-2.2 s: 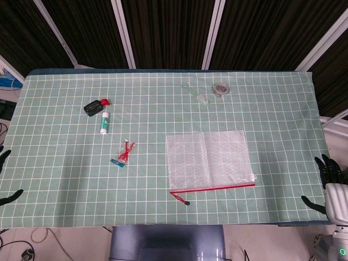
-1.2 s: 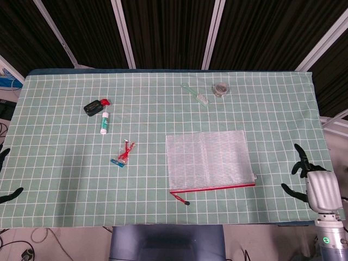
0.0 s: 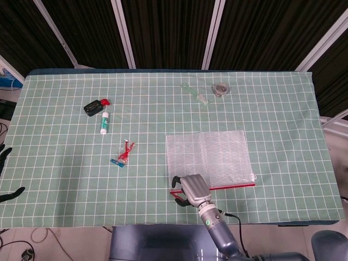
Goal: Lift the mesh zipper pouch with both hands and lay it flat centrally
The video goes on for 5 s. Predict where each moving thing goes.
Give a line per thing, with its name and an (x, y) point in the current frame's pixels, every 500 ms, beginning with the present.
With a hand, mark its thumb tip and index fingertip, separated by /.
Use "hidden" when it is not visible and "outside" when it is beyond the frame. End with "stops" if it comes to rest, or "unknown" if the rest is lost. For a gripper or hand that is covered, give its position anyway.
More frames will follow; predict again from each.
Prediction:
mesh pouch with red zipper: (209, 160) (209, 160) (209, 160) (209, 160) (209, 160) (209, 160) (209, 158) (205, 156) (201, 154) stops
left robot hand: (24, 188)/(11, 148) (25, 188)/(12, 148) (26, 188)/(13, 148) (26, 188)/(13, 148) (26, 188)/(13, 148) (25, 188)/(13, 148) (29, 184)/(17, 144) (60, 167)/(58, 131) (105, 154)/(111, 127) (137, 156)/(144, 141) (156, 159)/(162, 147)
right robot hand: (176, 199)/(173, 187) (177, 200)/(176, 192) (179, 202)/(179, 196) (180, 201)/(180, 196) (181, 200)/(181, 197) (179, 198)/(179, 195) (177, 184)/(177, 181) (173, 169)/(173, 166) (171, 161)/(170, 158) (173, 160)/(172, 157) (174, 160)/(173, 157)

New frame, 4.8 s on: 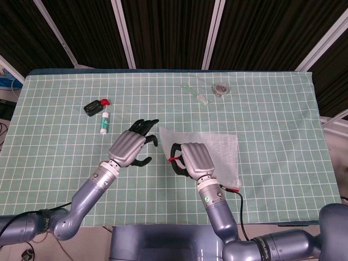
mesh pouch with red zipper: (202, 154) (202, 154) (202, 154) (202, 154) (202, 154) (201, 153) (197, 151) (188, 143) (181, 135) (178, 132) (175, 135)
left robot hand: (151, 158)/(157, 146) (164, 160)/(169, 150) (171, 159)/(175, 154) (171, 159)/(173, 156) (171, 158)/(172, 156) (172, 154)/(173, 151) (174, 146)/(176, 143) (165, 133)/(167, 130) (144, 120)/(146, 117) (129, 117)/(131, 113) (127, 121)/(127, 113)
right robot hand: (173, 160)/(172, 157) (175, 159)/(175, 156) (177, 159)/(177, 156) (179, 159)/(178, 156) (181, 158)/(181, 155) (186, 158)/(186, 155) (192, 160)/(192, 156) (206, 156)/(205, 153) (226, 150)/(226, 146) (239, 145)/(239, 142) (243, 144)/(243, 139)

